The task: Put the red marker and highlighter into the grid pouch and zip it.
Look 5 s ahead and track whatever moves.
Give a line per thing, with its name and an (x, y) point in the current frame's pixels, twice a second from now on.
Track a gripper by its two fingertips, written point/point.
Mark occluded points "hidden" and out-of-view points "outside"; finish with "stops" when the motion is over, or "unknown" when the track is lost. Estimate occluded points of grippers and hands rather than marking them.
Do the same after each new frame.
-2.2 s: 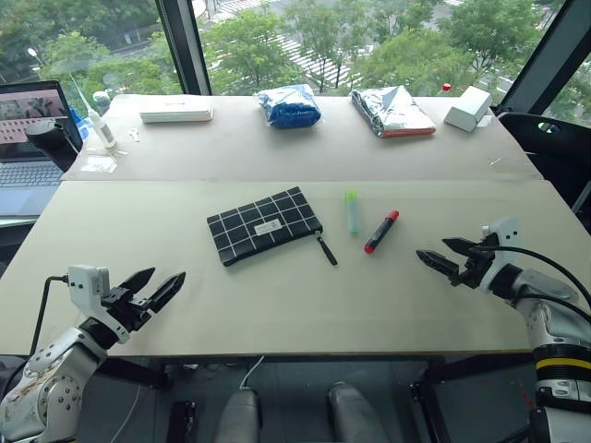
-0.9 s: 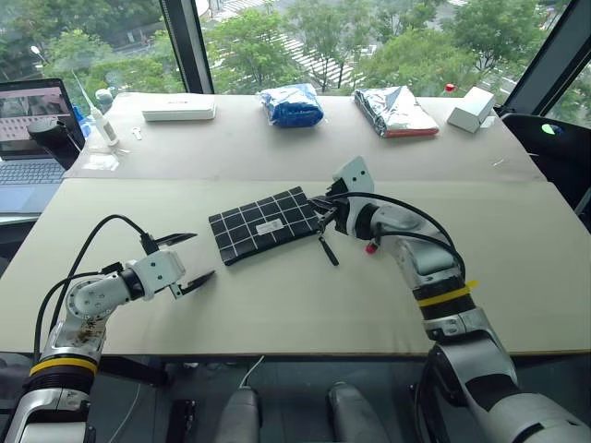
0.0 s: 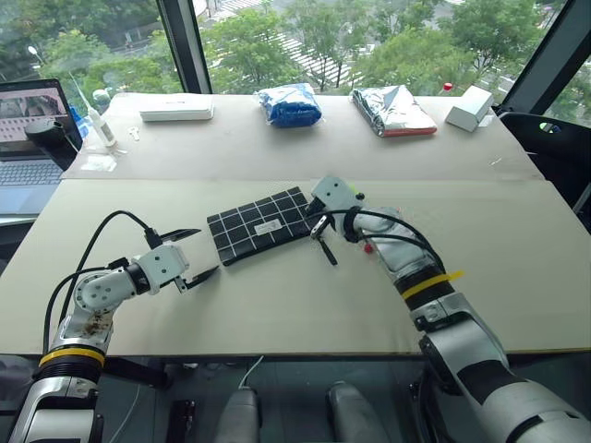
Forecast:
black grid-patterned zipper pouch: (264, 226) (264, 226) (265, 226) (266, 227) (265, 227) (266, 226) (267, 225) (267, 224) (267, 220) (268, 215) (267, 211)
left gripper: (201, 230)/(220, 266) (204, 230)/(222, 266) (211, 227)/(227, 263) (221, 221)/(234, 259) (231, 222)/(242, 260) (232, 218)/(243, 256) (241, 230)/(247, 250) (247, 240)/(248, 246) (247, 237)/(248, 242) (247, 233)/(249, 237) (247, 231)/(250, 234)
right gripper: (306, 209)/(304, 216) (303, 219)/(301, 228) (302, 229)/(299, 239) (304, 229)/(301, 238) (303, 229)/(300, 238) (303, 229)/(300, 238) (303, 228)/(301, 238) (306, 224)/(303, 233) (317, 216)/(310, 227) (333, 208)/(318, 221) (339, 204)/(322, 217)

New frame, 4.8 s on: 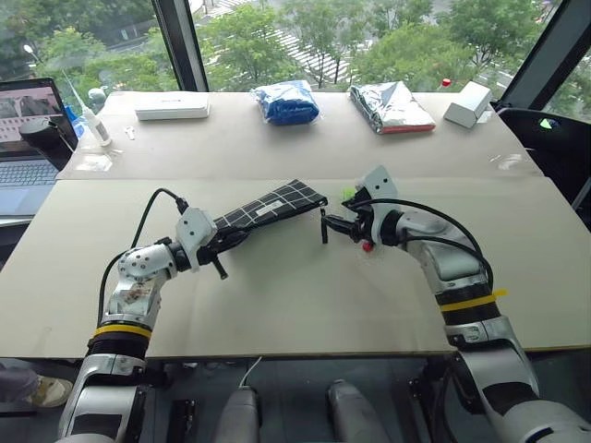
black grid-patterned zipper pouch: (269, 211) (268, 211) (269, 210) (267, 214) (270, 213) (275, 214) (282, 212) stops
red-capped marker: (381, 232) (381, 232) (381, 232) (381, 232) (381, 232) (381, 232) (381, 232) (382, 232) (388, 235) (395, 231) (393, 211)
left gripper: (247, 230)/(249, 234) (247, 230)/(250, 234) (248, 230)/(251, 234) (252, 232)/(255, 235) (254, 232)/(257, 235) (258, 235)/(261, 238) (265, 235)/(268, 239) (268, 234)/(271, 238) (267, 234)/(270, 238) (264, 232)/(267, 235) (262, 228)/(265, 232)
right gripper: (343, 203)/(323, 218) (332, 208)/(320, 218) (320, 216)/(317, 220) (281, 232)/(277, 235) (265, 238)/(262, 242) (327, 235)/(315, 256) (383, 205)/(372, 206) (397, 213)/(378, 212) (391, 228)/(373, 227) (398, 233)/(392, 234) (397, 215)/(391, 216)

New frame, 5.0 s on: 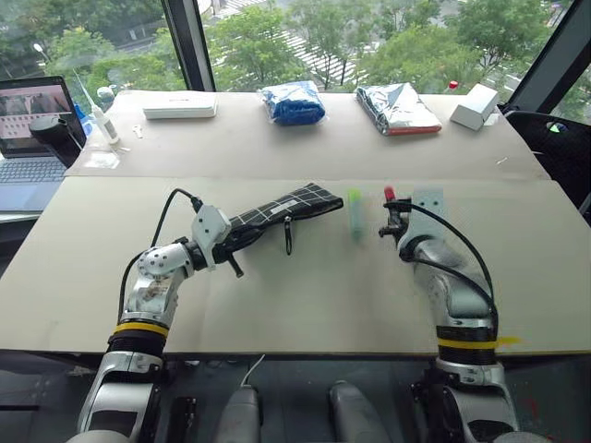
black grid-patterned zipper pouch: (283, 211) (275, 219) (278, 221) (278, 220) (277, 219) (277, 211) (275, 216) (272, 220) stops
red-capped marker: (393, 211) (357, 199) (343, 228) hidden hidden hidden hidden hidden hidden hidden hidden
left gripper: (262, 228)/(265, 232) (256, 238)/(258, 242) (257, 239)/(259, 243) (258, 240)/(260, 244) (260, 240)/(261, 245) (262, 239)/(264, 244) (256, 237)/(259, 242) stops
right gripper: (397, 215)/(391, 216) (369, 197)/(367, 206) (352, 222)/(350, 233) (331, 217)/(329, 232) (308, 210)/(304, 232) (306, 191)/(301, 221) (329, 199)/(320, 220) (352, 208)/(340, 218) (356, 210)/(343, 218) (358, 213)/(351, 218) (363, 215)/(355, 222)

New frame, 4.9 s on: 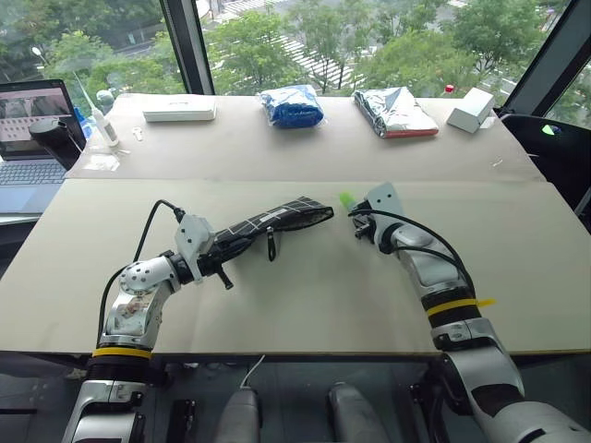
black grid-patterned zipper pouch: (274, 221) (275, 221) (281, 223) (282, 227) (279, 228) (283, 227) (286, 226) (287, 226) (286, 225) (290, 227) (292, 226)
green highlighter: (357, 213) (356, 227) (348, 225) (312, 231) hidden hidden hidden hidden hidden hidden hidden
left gripper: (253, 237)/(256, 241) (255, 238)/(258, 242) (260, 241)/(261, 245) (261, 242)/(263, 246) (261, 242)/(263, 246) (263, 241)/(265, 245) (265, 240)/(267, 244) (264, 240)/(266, 244) (264, 241)/(266, 245) (269, 242)/(271, 246) (272, 240)/(274, 244)
right gripper: (361, 213)/(354, 218) (369, 221)/(362, 236) (358, 219)/(354, 234) (311, 221)/(312, 236) (280, 231)/(280, 242) (297, 240)/(289, 255) (314, 248)/(297, 269) (287, 243)/(273, 263) (282, 246)/(278, 254) (353, 239)/(351, 243) (390, 236)/(378, 244)

